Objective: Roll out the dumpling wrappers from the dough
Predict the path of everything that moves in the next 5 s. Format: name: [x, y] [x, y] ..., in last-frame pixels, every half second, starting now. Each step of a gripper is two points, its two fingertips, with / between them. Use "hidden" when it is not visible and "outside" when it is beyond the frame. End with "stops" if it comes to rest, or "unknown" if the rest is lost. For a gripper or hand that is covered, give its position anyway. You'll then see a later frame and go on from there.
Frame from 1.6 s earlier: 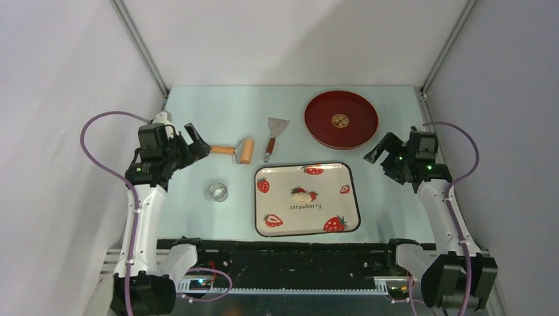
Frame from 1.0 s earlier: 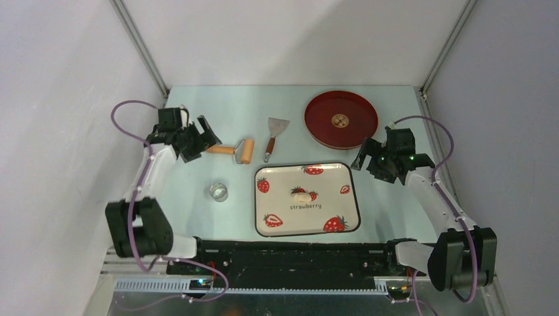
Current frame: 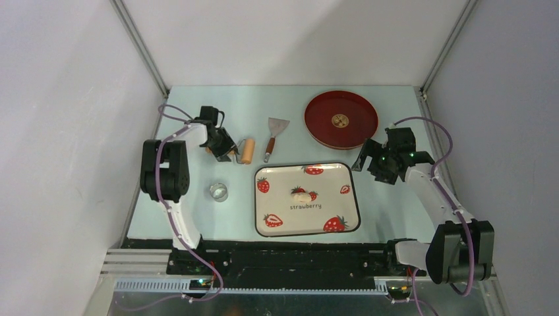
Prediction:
wooden dough roller: [234, 151] [228, 150] [236, 155] [254, 170] [260, 182] [265, 187] [269, 188] [273, 182] [277, 175] [278, 171] [279, 169]
robot's left gripper: [231, 160]/[238, 154] [234, 156]/[234, 156] [229, 150]/[229, 150] [249, 170]/[249, 170] [259, 185]/[259, 185] [264, 188]/[264, 188] [264, 189]/[264, 189] [249, 163]/[261, 185] [263, 148]/[277, 168] [281, 151]/[291, 172] [289, 159]/[292, 163]
robot's right gripper: [353, 168]/[375, 178] [354, 168]/[375, 178] [351, 166]/[372, 176] [332, 155]/[349, 161] [298, 141]/[305, 147] [263, 150]/[266, 154] [258, 164]/[260, 164] [266, 165]/[270, 165] [284, 148]/[289, 148] [285, 144]/[290, 145] [286, 142]/[292, 143]

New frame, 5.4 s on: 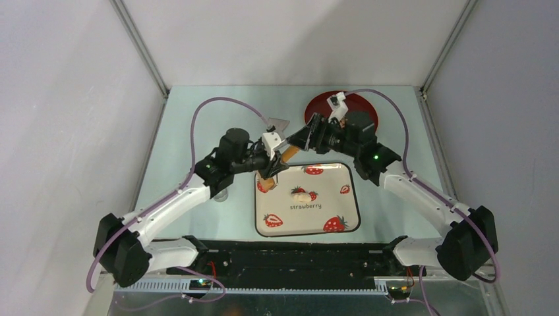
wooden dough roller: [279, 168] [266, 175] [266, 181] [264, 182] [265, 183] [308, 161] [325, 164] [328, 173] [320, 183] [313, 185] [314, 189]
robot's left gripper: [285, 160]/[289, 166] [270, 168]/[273, 175] [271, 173]/[273, 179] [269, 174]/[272, 181] [261, 156]/[276, 179] [243, 160]/[262, 159] [251, 196]/[265, 191] [258, 195]/[261, 194] stops
robot's right gripper: [287, 139]/[299, 141] [296, 147]/[309, 149] [270, 171]/[278, 172] [269, 175]/[273, 176] [272, 177]/[277, 177] [315, 158]/[321, 159] [338, 162]/[343, 164] [335, 170]/[341, 171] [321, 179]/[328, 178] [313, 181]/[320, 180] [315, 185]/[322, 183]

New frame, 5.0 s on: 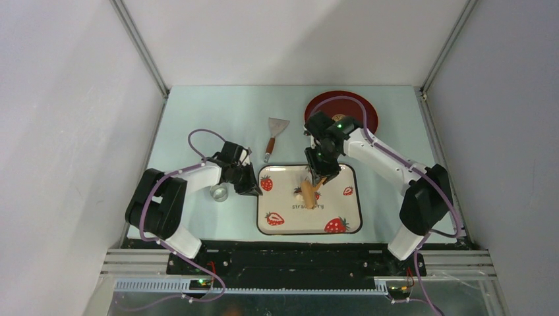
wooden dough roller: [314, 189] [312, 190] [311, 191] [307, 192] [306, 193] [306, 193] [311, 190] [317, 185] [326, 177] [318, 180] [306, 184]
robot's right gripper: [315, 185]/[322, 183] [313, 186]/[320, 184] [311, 187]/[318, 186] [308, 188]/[315, 187] [308, 190]/[315, 187] [309, 189]/[316, 187] [313, 181]/[320, 180] [320, 172]/[327, 172] [331, 167]/[337, 166] [311, 172]/[317, 169] [305, 176]/[311, 173]

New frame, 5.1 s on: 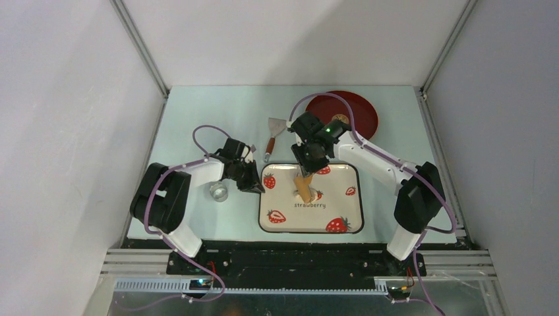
wooden dough roller: [304, 185] [302, 187] [302, 189] [298, 186] [296, 186] [294, 191] [300, 185] [301, 187] [296, 191] [294, 192] [299, 190]
robot's right gripper: [305, 176]/[311, 173] [301, 179]/[307, 175] [298, 182]/[304, 178] [298, 169]/[305, 167] [299, 177]/[305, 175] [297, 180]/[304, 179] [302, 171]/[309, 170] [304, 176]/[310, 175] [301, 179]/[307, 178] [297, 184]/[303, 182] [310, 173]/[316, 172]

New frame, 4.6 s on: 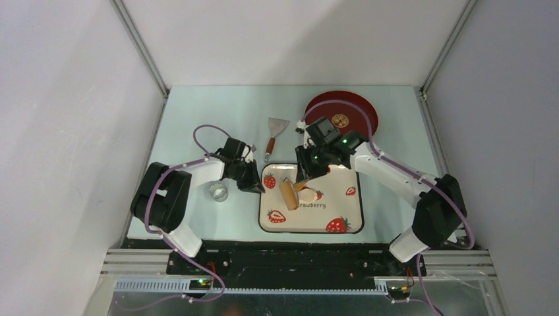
wooden dough roller: [294, 192] [301, 189] [306, 187] [302, 188] [299, 189] [299, 189] [299, 190] [300, 191] [306, 189] [313, 188] [319, 188]
robot's right gripper: [298, 180]/[304, 179] [310, 176]/[317, 174] [309, 176]/[315, 175] [304, 179]/[310, 177] [298, 176]/[305, 173] [294, 176]/[301, 173] [295, 176]/[302, 174] [295, 178]/[302, 176] [300, 183]/[307, 182] [314, 174]/[321, 173] [318, 174]/[325, 173]

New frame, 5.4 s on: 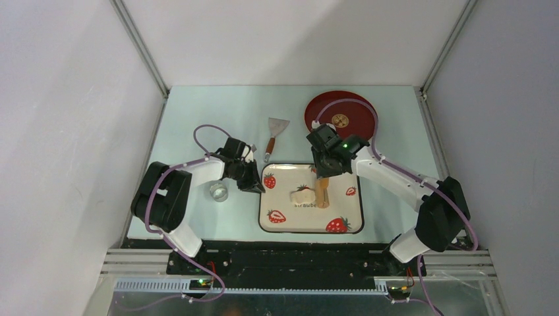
wooden dough roller: [322, 189] [322, 190] [317, 188] stops
robot's right gripper: [320, 175]/[327, 173] [320, 175]/[327, 173] [313, 170]/[320, 168] [313, 174]/[320, 172] [314, 177]/[321, 175] [314, 176]/[321, 174] [309, 175]/[317, 173] [306, 178]/[313, 175] [313, 175]/[320, 174] [315, 174]/[322, 173] [319, 175]/[327, 175]

